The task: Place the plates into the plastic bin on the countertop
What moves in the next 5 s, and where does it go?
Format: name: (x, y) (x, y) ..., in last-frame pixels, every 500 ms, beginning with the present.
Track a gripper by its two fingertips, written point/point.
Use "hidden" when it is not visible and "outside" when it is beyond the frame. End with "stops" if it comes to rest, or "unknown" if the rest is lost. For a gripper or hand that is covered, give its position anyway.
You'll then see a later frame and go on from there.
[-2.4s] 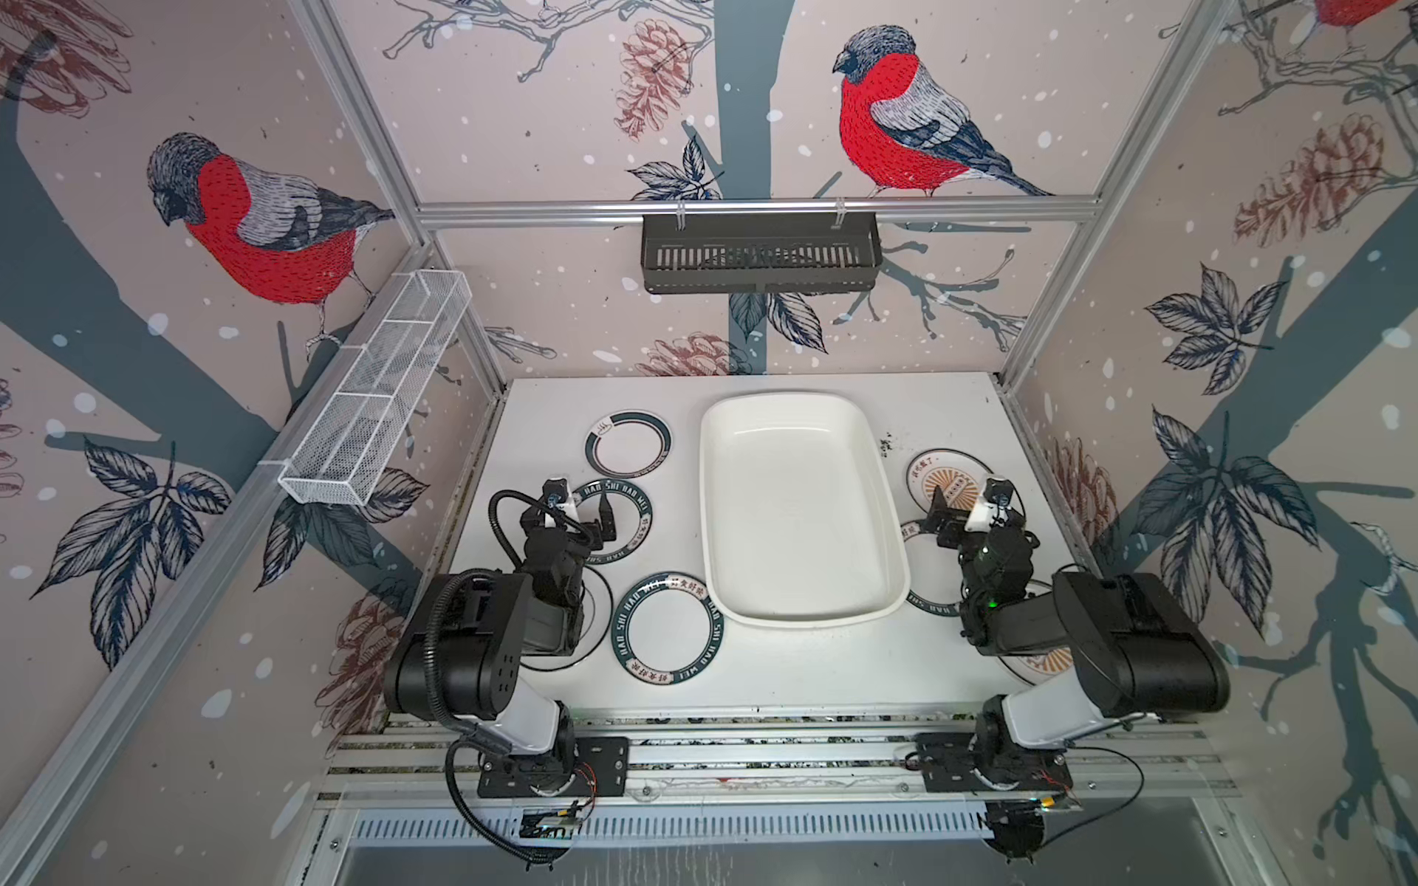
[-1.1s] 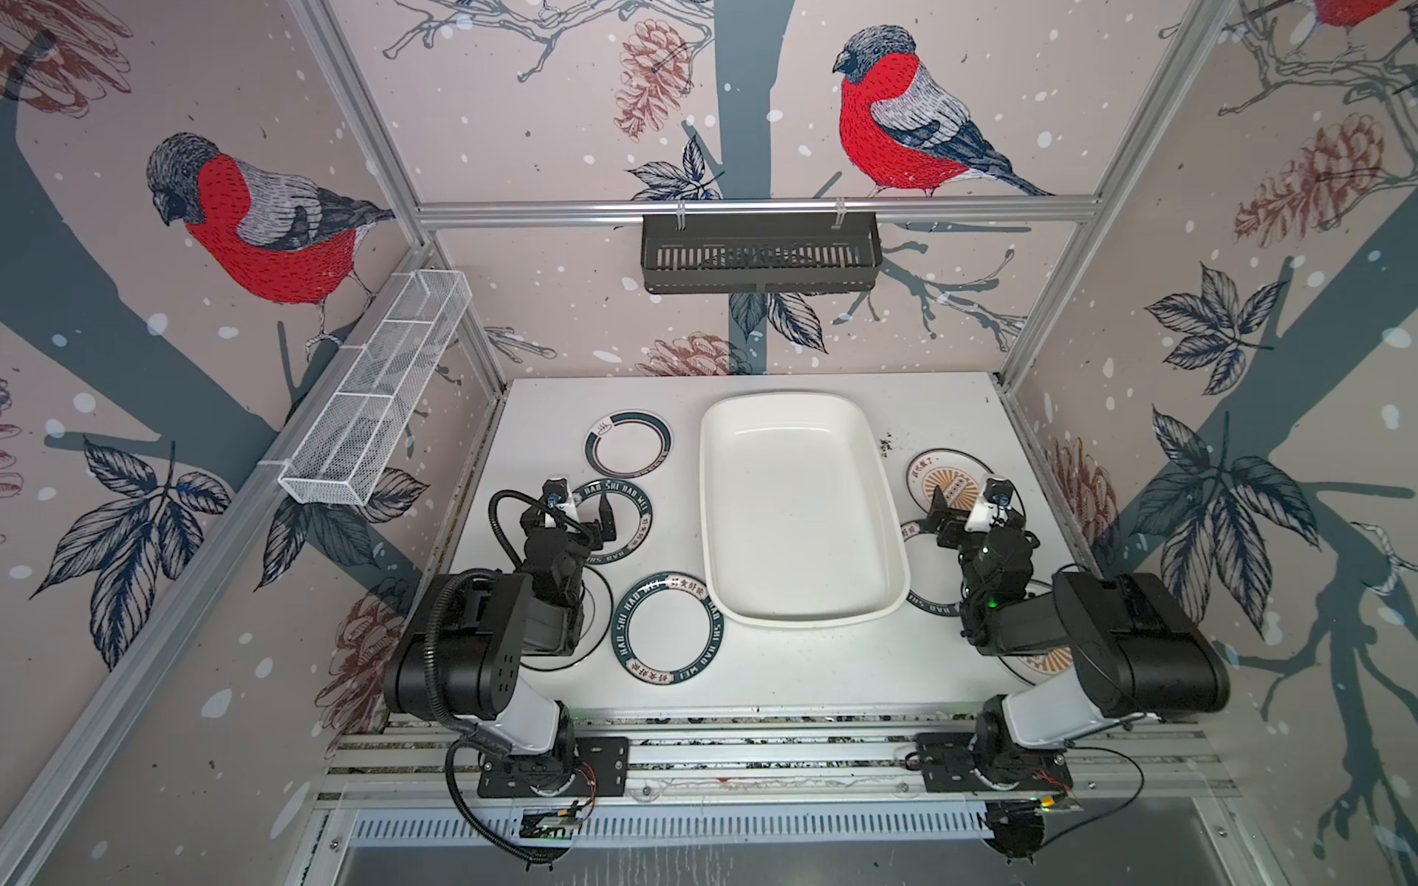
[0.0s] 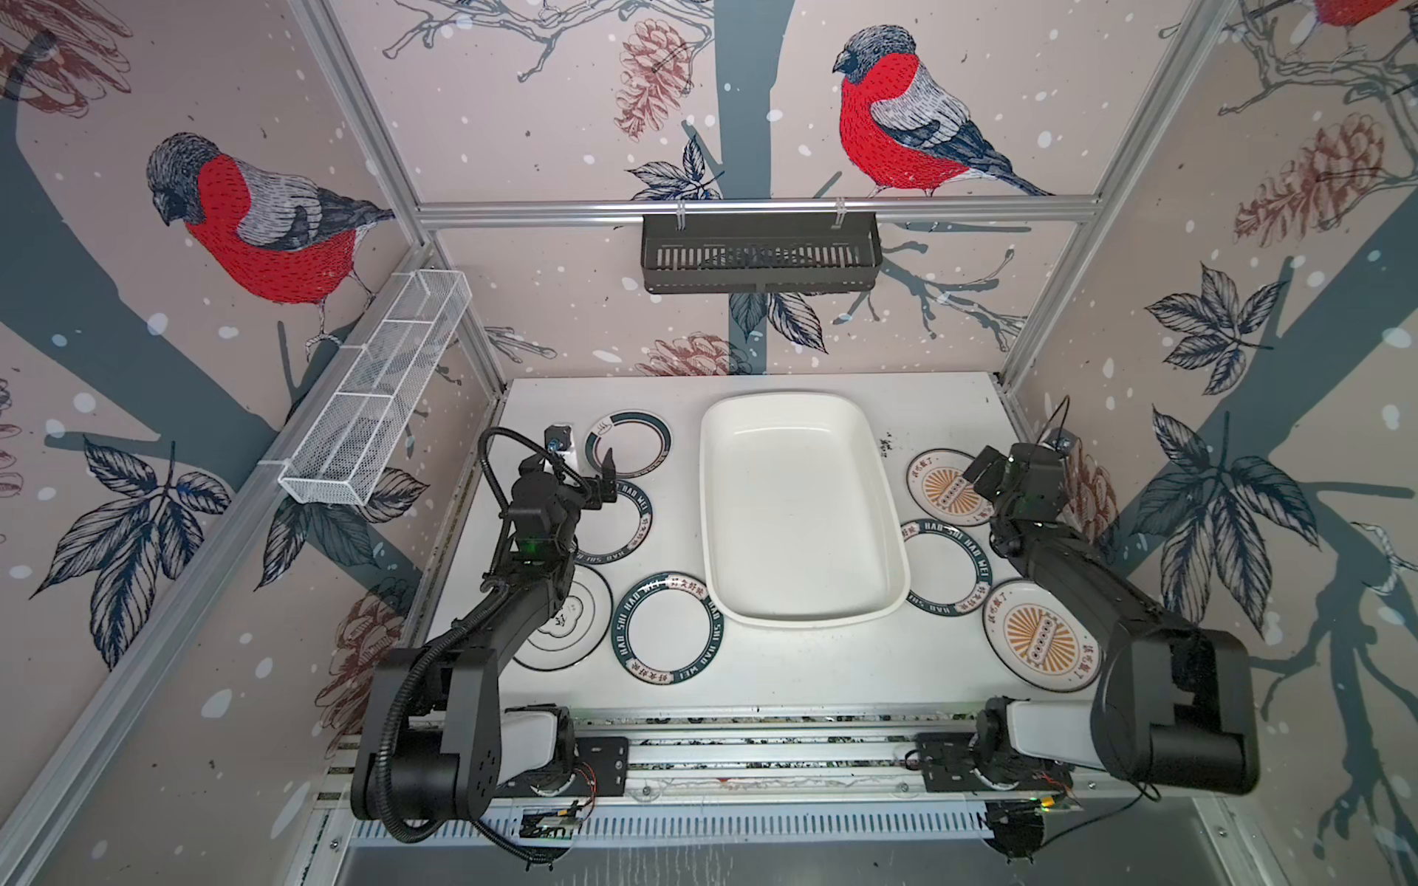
orange sunburst plate: (950, 485) (950, 485) (950, 485) (950, 485) (950, 485) (950, 483) (948, 483) (959, 464) (951, 420) (860, 397) (784, 429)
robot's left gripper: (552, 448)/(608, 451) (572, 442)/(626, 450) (586, 439)/(638, 452) (598, 437)/(647, 454) (599, 437)/(649, 457) (602, 442)/(651, 462) (604, 443)/(652, 463) (611, 445)/(658, 465) stops
robot's right gripper: (992, 452)/(1040, 484) (1006, 482)/(1033, 512) (994, 501)/(1014, 526) (982, 498)/(994, 519) (982, 495)/(991, 512) (986, 499)/(991, 511) (988, 503)/(989, 505) (996, 490)/(996, 492) (998, 442)/(998, 443) (909, 397)/(910, 398) (825, 431)/(826, 431)

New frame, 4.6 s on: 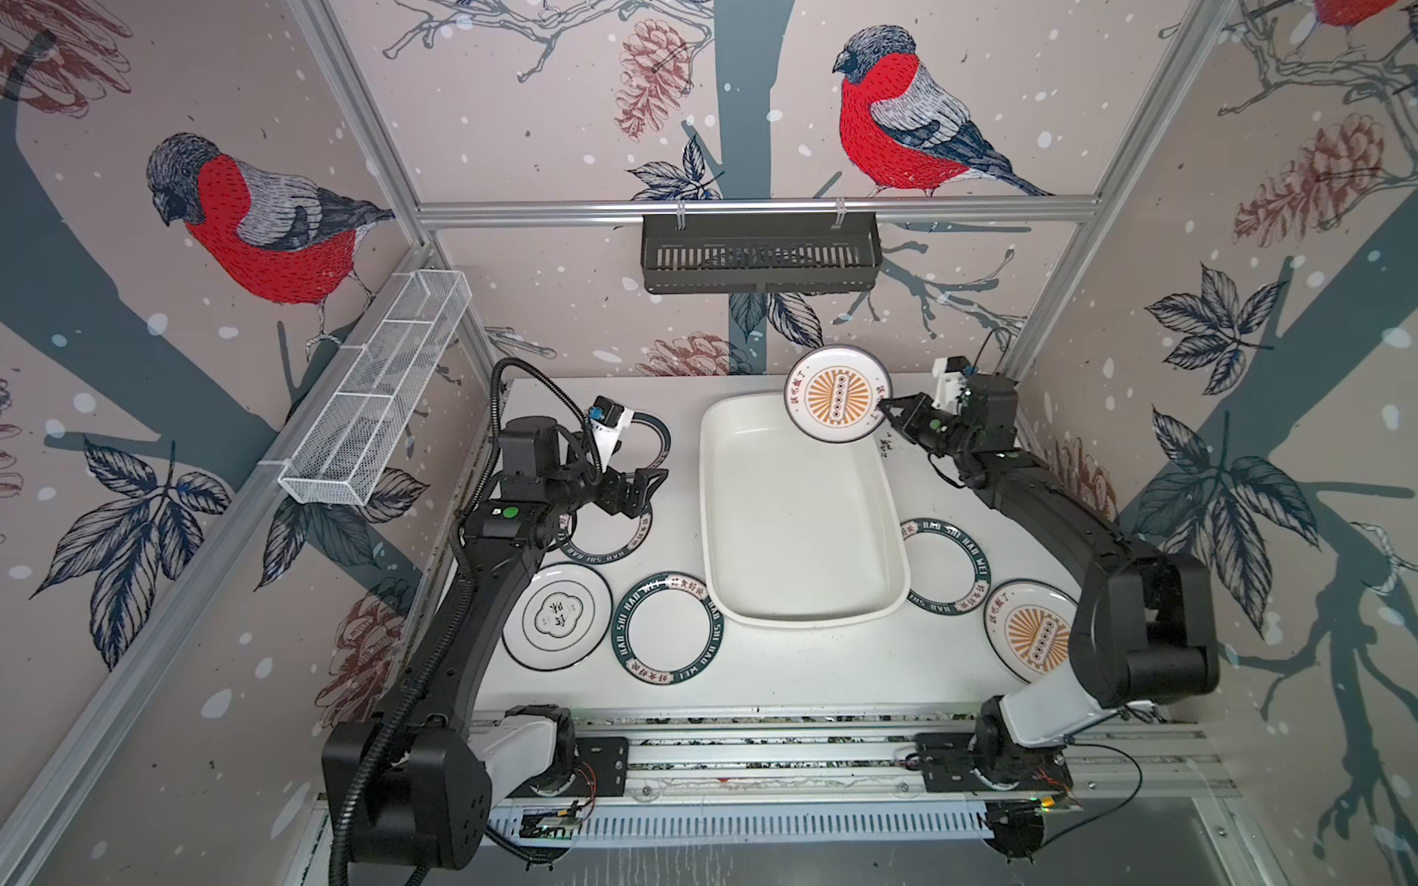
orange sunburst plate: (837, 394) (777, 435) (765, 452) stops
robot's right gripper: (885, 402)/(886, 403) (815, 434)/(816, 435) (804, 450)/(805, 451) (800, 454)/(801, 455) (799, 456)/(803, 458) (799, 457)/(807, 462) (805, 440)/(815, 445) (903, 450)/(921, 467) (950, 523)/(971, 549) (935, 582)/(957, 608) (929, 600)/(950, 628)

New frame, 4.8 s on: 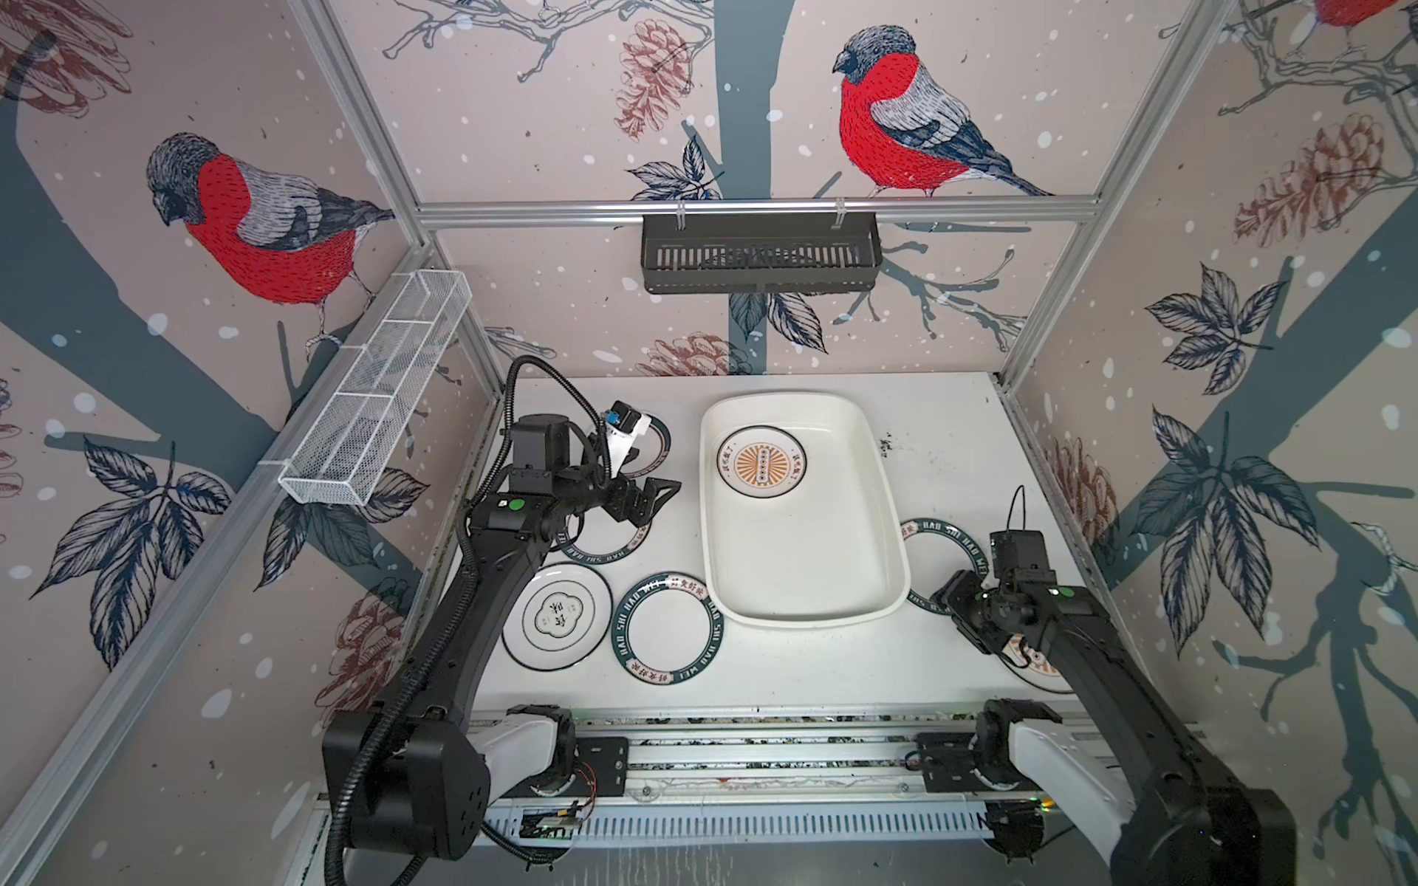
green-rimmed white plate: (939, 567) (937, 565) (937, 552) (935, 544) (932, 536) (930, 530) (928, 525) (930, 519) (935, 507) (941, 478) (940, 441)
robot's right gripper: (933, 592)/(955, 619) (928, 591)/(948, 617) (932, 575)/(949, 598) (939, 570)/(950, 589) (941, 564)/(948, 578) (941, 565)/(944, 573) (943, 563)/(945, 566) (950, 552)/(950, 553) (958, 537)/(959, 538) (973, 510)/(973, 512) (987, 471)/(987, 472)

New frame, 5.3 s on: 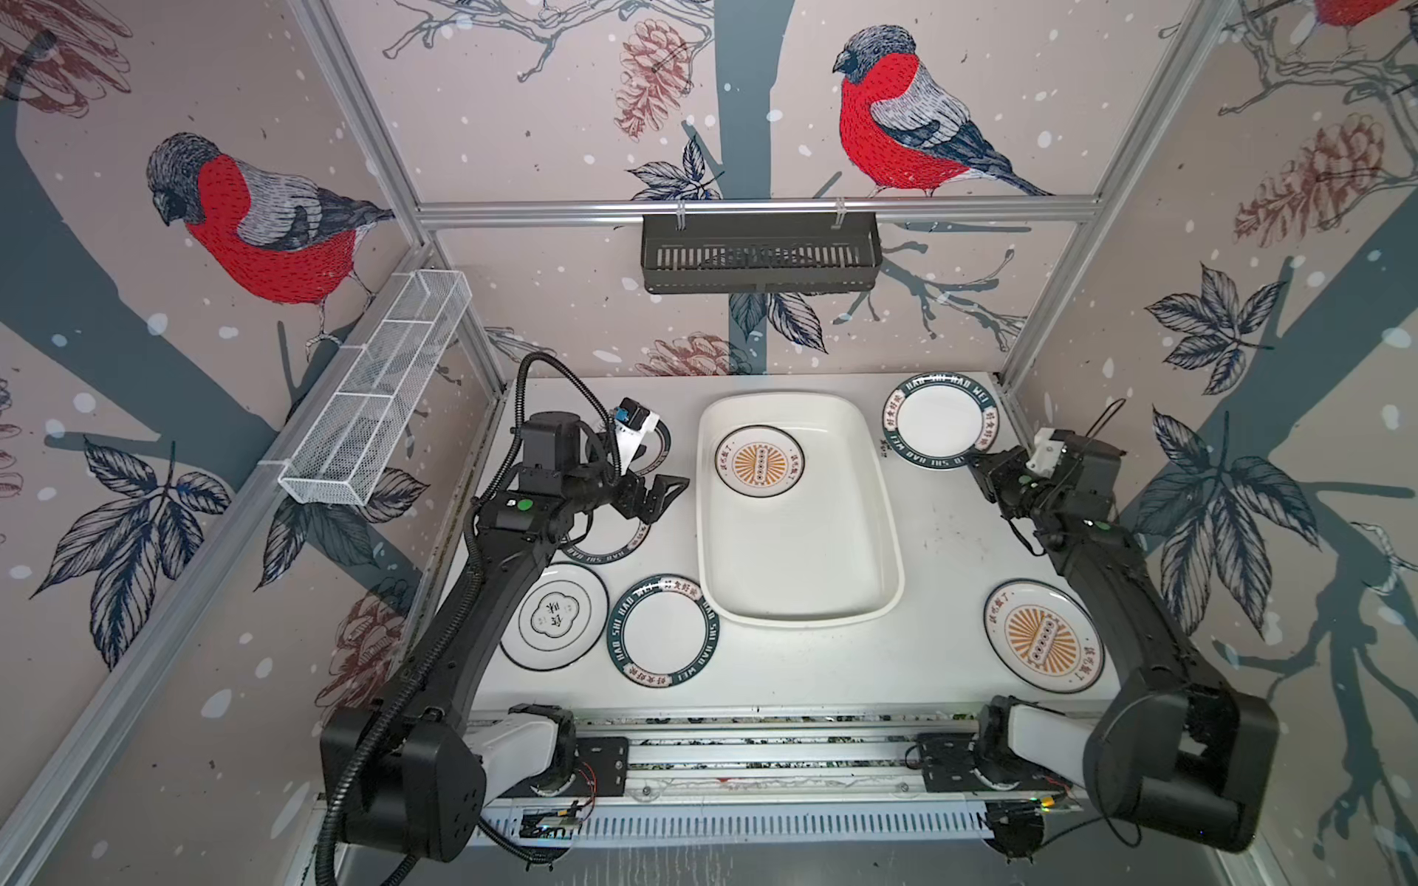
green-rimmed white plate: (939, 419) (863, 417) (791, 436) (770, 447) (762, 453) stops
robot's right gripper: (970, 455)/(970, 456) (892, 447)/(892, 448) (829, 460)/(830, 461) (804, 470)/(804, 471) (797, 473)/(797, 474) (792, 471)/(792, 472) (791, 474)/(792, 475) (789, 471)/(792, 476) stops

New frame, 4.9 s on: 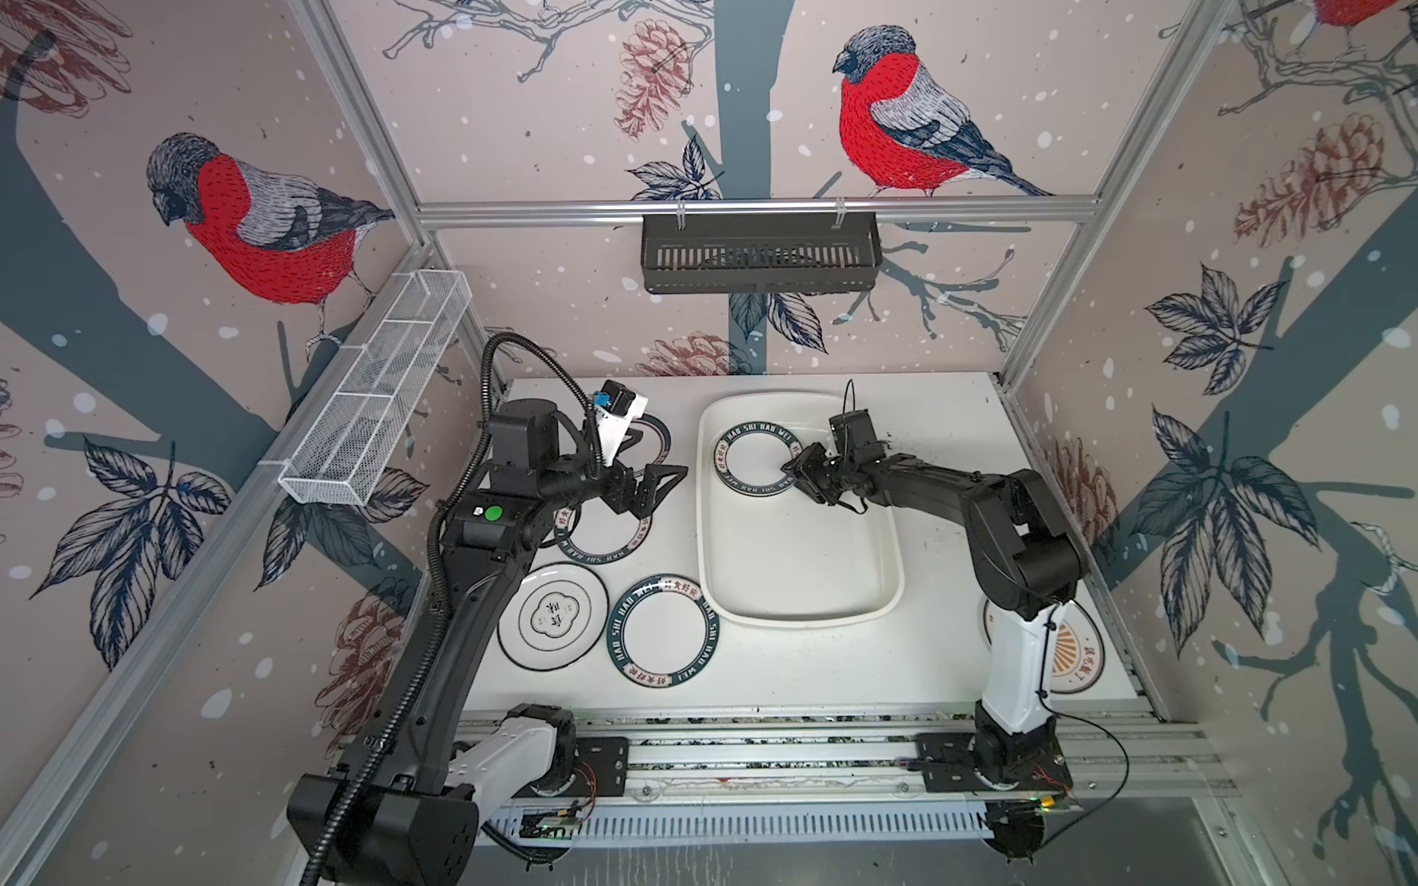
orange sunburst plate: (1044, 638) (1044, 638) (1044, 636) (1044, 636) (1044, 636) (1044, 636) (1044, 636) (1043, 636) (1040, 633) (1026, 614) (1002, 582)
robot's right gripper: (785, 464)/(795, 478) (783, 451)/(795, 464) (838, 443)/(857, 458) (943, 489)/(974, 523) (1029, 544)/(1057, 602) (1077, 592)/(1099, 656) (1080, 613)/(1098, 677) (1086, 618)/(1103, 681) (1072, 618)/(1091, 679) (1056, 605)/(1076, 662) (1020, 567)/(1040, 614)

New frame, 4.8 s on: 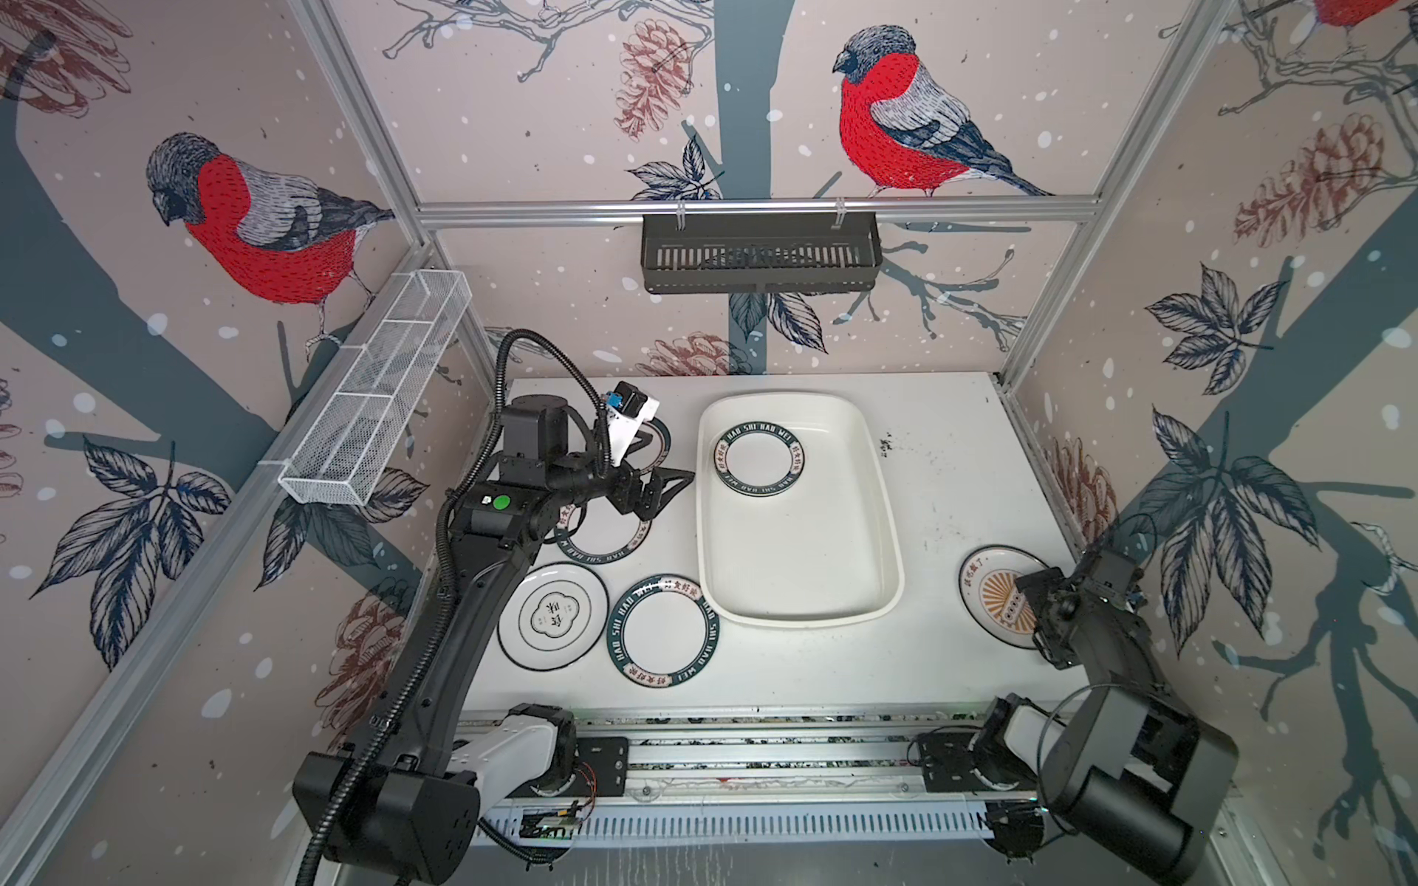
orange sunburst plate: (1015, 598) (985, 560) (975, 548) (966, 538) (963, 535) (961, 534) (958, 535) (960, 535) (965, 526) (964, 500) (929, 451)
robot's right gripper: (1035, 584)/(1057, 636) (1007, 552)/(1024, 593) (996, 537)/(1008, 569) (999, 547)/(1006, 568) (996, 551)/(1000, 564) (995, 557)/(997, 563) (993, 561)/(994, 563) (999, 560)/(999, 562) (1003, 556)/(1003, 558) (1009, 530)/(1009, 531) (975, 471)/(976, 473)

